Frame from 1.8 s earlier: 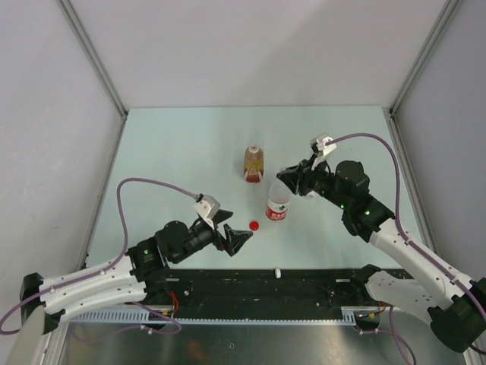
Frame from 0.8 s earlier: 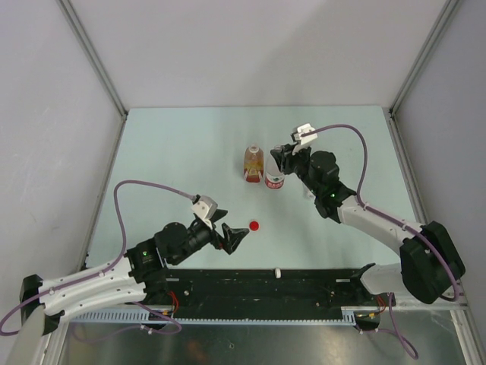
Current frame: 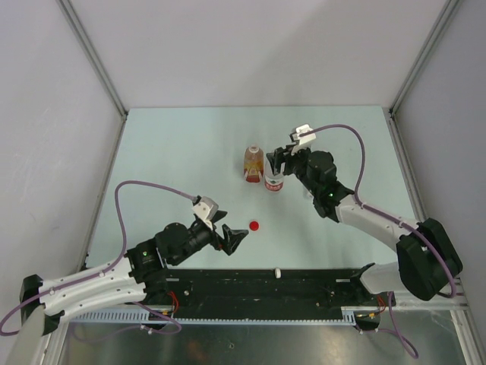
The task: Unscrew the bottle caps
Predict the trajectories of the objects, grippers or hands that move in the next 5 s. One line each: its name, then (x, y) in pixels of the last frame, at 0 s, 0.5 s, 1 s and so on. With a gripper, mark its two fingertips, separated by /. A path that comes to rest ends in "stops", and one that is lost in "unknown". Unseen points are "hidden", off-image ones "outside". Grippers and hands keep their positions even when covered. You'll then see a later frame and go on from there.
clear unlabeled bottle: (315, 170) (315, 170) (315, 170) (315, 170) (315, 170) (316, 169) (315, 162) (302, 134) (270, 139) (248, 181) (238, 202)
white bottle cap: (311, 194) (311, 194) (311, 194) (311, 194) (311, 194) hidden hidden hidden (281, 176) hidden hidden
robot's left gripper: (227, 213)/(247, 230) (227, 213)/(247, 230) (228, 215)/(248, 232) (231, 217)/(251, 234) (234, 220)/(253, 237) (234, 220)/(253, 237) (233, 219)/(252, 236) (231, 216)/(250, 234) (230, 210)/(248, 232) (224, 196)/(243, 223) (232, 202)/(243, 233)
robot's right gripper: (268, 154)/(286, 146) (278, 143)/(302, 138) (295, 148)/(317, 150) (313, 173)/(335, 180) (308, 187)/(326, 195) (307, 192)/(321, 198) (311, 192)/(317, 195) (311, 155)/(317, 156) (277, 178)/(280, 175) (264, 214)/(269, 211) (262, 229)/(266, 224)

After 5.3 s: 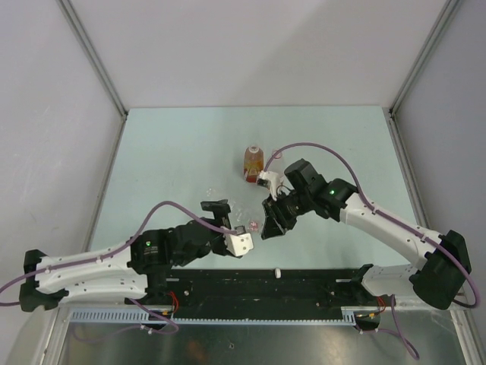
clear unlabeled bottle: (233, 212) (229, 223) (229, 230) (234, 232) (244, 229) (257, 224) (261, 223) (261, 224) (261, 225) (260, 226) (258, 231)
white bottle cap: hidden hidden (262, 235) (268, 227) (271, 214) (272, 197) (272, 193) (273, 194) (273, 196) (272, 198) (272, 203)
robot's left gripper: (228, 201)/(235, 230) (223, 205)/(227, 231) (221, 214)/(224, 228) (227, 218)/(231, 232) (247, 222)/(255, 237) (258, 224)/(267, 235) (264, 226)/(271, 236) (264, 226)/(271, 237) (264, 228)/(271, 238) (262, 229)/(269, 239) (263, 232)/(269, 243)
robot's right gripper: (263, 236)/(266, 232) (261, 244)/(264, 239) (261, 239)/(264, 233) (264, 209)/(274, 190) (267, 199)/(282, 178) (279, 184)/(299, 167) (273, 177)/(291, 167) (267, 183)/(277, 177) (267, 189)/(272, 186) (266, 191)/(271, 187) (266, 196)/(269, 191)

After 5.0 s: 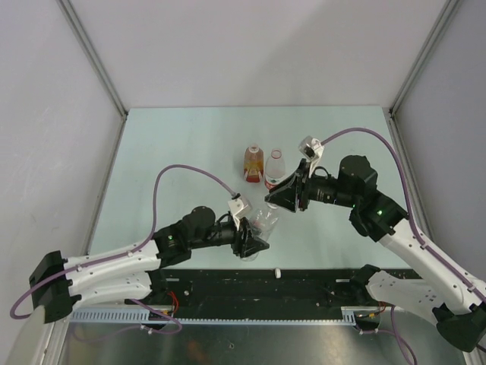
clear unlabeled bottle: (258, 232) (257, 247) (257, 250) (260, 233) (258, 215) (253, 210) (252, 210) (252, 211) (253, 212) (257, 217) (261, 228)
white bottle cap: (272, 204) (273, 220) (275, 223) (276, 207) (274, 190) (271, 186) (273, 188) (274, 189) (275, 190) (277, 194) (280, 203)
robot's left gripper: (263, 232)/(269, 244) (267, 251)/(266, 265) (267, 258)/(264, 272) (267, 236)/(269, 250) (254, 219)/(262, 230) (248, 211)/(259, 222) (240, 211)/(252, 222) (241, 211)/(252, 222) (241, 212)/(253, 222) (250, 214)/(260, 226) (261, 231)/(267, 245)
robot's right gripper: (266, 198)/(269, 192) (267, 221)/(266, 212) (270, 229)/(267, 218) (274, 206)/(276, 186) (276, 186)/(289, 168) (275, 179)/(289, 172) (274, 182)/(283, 180) (272, 185)/(277, 183) (272, 185)/(276, 184) (275, 187)/(278, 183) (276, 203)/(276, 196)

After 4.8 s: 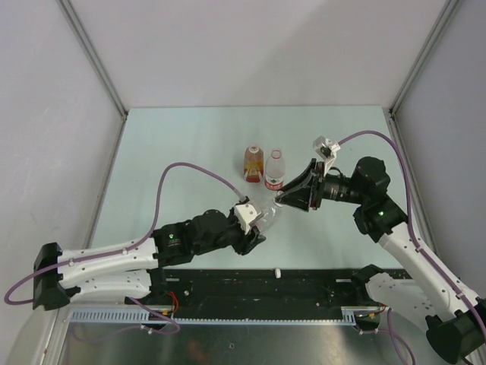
clear unlabeled bottle: (260, 222) (263, 240) (264, 245) (265, 246) (266, 244) (262, 227) (258, 216) (254, 212) stops
white bottle cap: (279, 198) (283, 216) (284, 221) (285, 223) (285, 222) (279, 203) (275, 192) (272, 187) (273, 188) stops
robot's left gripper: (257, 225)/(266, 238) (268, 244)/(271, 260) (271, 267)/(267, 283) (273, 262)/(269, 280) (271, 248)/(272, 264) (261, 227)/(267, 241) (252, 217)/(263, 229) (240, 210)/(252, 221) (241, 211)/(252, 221) (243, 212)/(254, 223) (247, 215)/(258, 226)
robot's right gripper: (276, 197)/(277, 191) (278, 217)/(276, 208) (283, 238)/(279, 227) (284, 235)/(278, 215) (291, 211)/(292, 180) (282, 190)/(290, 170) (279, 183)/(290, 172) (277, 184)/(290, 178) (274, 184)/(284, 181) (274, 184)/(277, 184) (274, 185)/(277, 184)

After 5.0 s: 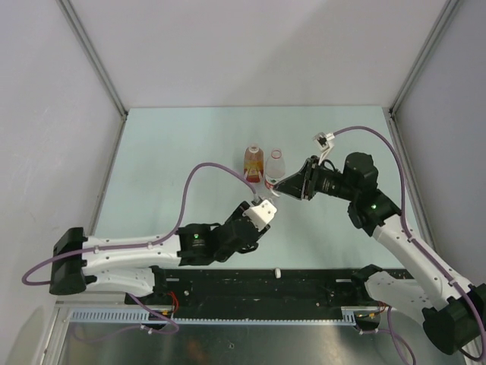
clear unlabeled bottle: (254, 214) (259, 230) (262, 249) (260, 254) (257, 244) (244, 218) (230, 210) (226, 210) (227, 211) (229, 214) (235, 219)
white bottle cap: (275, 191) (277, 201) (283, 209) (287, 207) (288, 198) (281, 193) hidden hidden hidden (283, 221) (283, 221)
robot's left gripper: (248, 216)/(259, 227) (260, 234)/(266, 248) (271, 253)/(271, 270) (273, 258)/(271, 277) (269, 248)/(269, 266) (251, 223)/(257, 233) (235, 216)/(241, 224) (237, 217)/(242, 226) (238, 219)/(243, 227) (239, 221)/(244, 229) (243, 227)/(247, 235)
robot's right gripper: (274, 186)/(277, 184) (275, 200)/(276, 195) (278, 215)/(277, 207) (286, 210)/(285, 201) (285, 200)/(286, 192) (278, 191)/(281, 186) (279, 209)/(284, 207) (283, 218)/(287, 217) (275, 219)/(293, 215) (277, 209)/(296, 205) (272, 201)/(286, 192)

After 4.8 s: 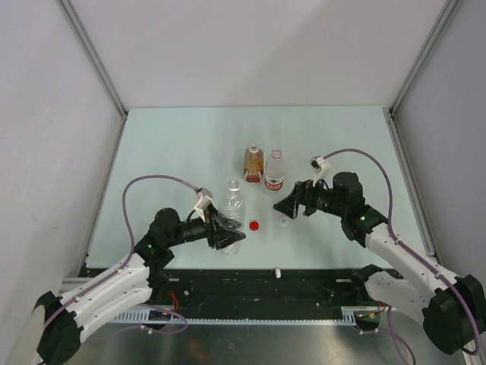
clear unlabeled bottle: (231, 217) (243, 223) (252, 227) (261, 231) (261, 233) (264, 235) (268, 231) (274, 222) (286, 205) (302, 191) (316, 182)
robot's left gripper: (241, 225)/(245, 234) (252, 232)/(255, 241) (264, 236)/(267, 245) (268, 240)/(270, 250) (268, 237)/(271, 253) (255, 221)/(264, 242) (237, 211)/(252, 229) (225, 209)/(244, 224) stops
robot's right gripper: (275, 205)/(290, 198) (269, 201)/(277, 191) (266, 204)/(270, 193) (265, 202)/(267, 197) (265, 203)/(266, 199) (266, 207)/(267, 203) (269, 206)/(272, 201) (275, 198)/(279, 194) (294, 180)/(301, 177) (314, 166)/(322, 166) (321, 162)/(330, 161)

